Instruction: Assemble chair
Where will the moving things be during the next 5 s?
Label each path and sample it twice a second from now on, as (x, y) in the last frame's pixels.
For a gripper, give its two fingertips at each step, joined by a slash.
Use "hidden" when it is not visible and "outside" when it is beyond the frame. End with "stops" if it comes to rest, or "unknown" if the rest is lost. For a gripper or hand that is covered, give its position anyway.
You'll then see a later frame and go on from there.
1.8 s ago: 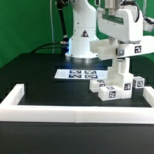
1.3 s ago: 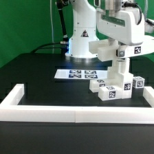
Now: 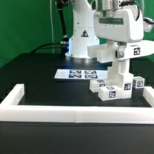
white chair backrest: (125, 50) (126, 49) (126, 49) (127, 50) (128, 50) (128, 49) (129, 49) stops
gripper: (114, 55)/(119, 57) (114, 54)/(119, 56) (115, 55)/(119, 57) (115, 55)/(120, 57) (116, 55)/(120, 57) (116, 55)/(120, 57) (118, 54)/(124, 56) (119, 54)/(124, 56) (119, 54)/(124, 56) (118, 55)/(124, 57) (119, 53)/(126, 56)

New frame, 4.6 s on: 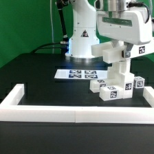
white chair backrest: (129, 49) (129, 48) (130, 47) (133, 47) (136, 44) (138, 44) (137, 45) (127, 46) (127, 47) (129, 48) (131, 49)
gripper: (119, 55)/(125, 57) (119, 54)/(126, 56) (121, 52)/(127, 54) (124, 52)/(131, 54) (124, 49)/(131, 51) (132, 48)/(139, 49) (129, 48)/(137, 50) (119, 49)/(125, 50) (118, 50)/(125, 52) (119, 52)/(124, 54) (121, 53)/(127, 55)

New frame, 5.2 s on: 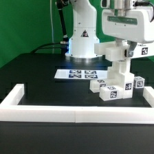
white chair backrest: (131, 50) (131, 50) (131, 50) (131, 50) (129, 50) (128, 50) (129, 51) (128, 51) (128, 55) (127, 57) (126, 60)
gripper: (122, 54)/(128, 56) (122, 54)/(128, 56) (122, 54)/(127, 56) (121, 54)/(127, 56) (121, 54)/(127, 56) (119, 54)/(125, 56) (119, 55)/(126, 57) (119, 55)/(126, 57) (119, 59)/(125, 61) (118, 61)/(124, 63) (117, 64)/(124, 66)

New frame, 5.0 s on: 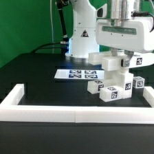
white chair backrest: (126, 60) (124, 63) (125, 66) (130, 67) (131, 68) (129, 67) (128, 66) (126, 65) (122, 65) stops
white chair seat with legs: (114, 82) (113, 83) (113, 82) (115, 79) (116, 78) (115, 79) (115, 81) (114, 82) (112, 84) stops
gripper: (117, 64)/(124, 66) (116, 66)/(123, 67) (112, 65)/(127, 68) (112, 64)/(130, 67) (118, 54)/(136, 55) (121, 47)/(138, 47) (113, 51)/(130, 52) (106, 57)/(122, 59) (105, 61)/(122, 63) (107, 53)/(126, 53) (113, 45)/(132, 44)

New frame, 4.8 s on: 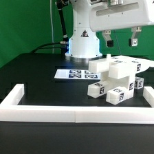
white chair backrest: (122, 65) (122, 65) (122, 65) (122, 65) (122, 65) (122, 65) (122, 65) (122, 65) (118, 66) (112, 67) (106, 69)
white chair seat with legs: (113, 84) (113, 84) (113, 84) (113, 84) (113, 84) (113, 84) (113, 84) (113, 84) (109, 86) (104, 88) (98, 91)
gripper: (113, 46)/(132, 45) (117, 46)/(135, 45) (126, 52)/(143, 51) (135, 55)/(152, 55) outside outside outside outside (147, 71)/outside (137, 71)/outside (127, 72)/(146, 75)

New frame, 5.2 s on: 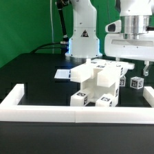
white chair backrest: (103, 69) (98, 71) stops
white chair seat with legs: (96, 92) (92, 94) stops
white cube nut with markers: (137, 83) (137, 83) (137, 83) (137, 83) (137, 83) (137, 83) (137, 83) (138, 77) (141, 62) (138, 52) (128, 46)
gripper: (124, 72)/(142, 75) (119, 72)/(137, 75) (125, 70)/(143, 73) (134, 72)/(152, 75) (131, 76)/(148, 80) (131, 78)/(148, 83) (133, 81)/(144, 84) (134, 81)/(142, 84) (139, 52)/(148, 52) (135, 51)/(144, 52) (123, 46)/(133, 46)

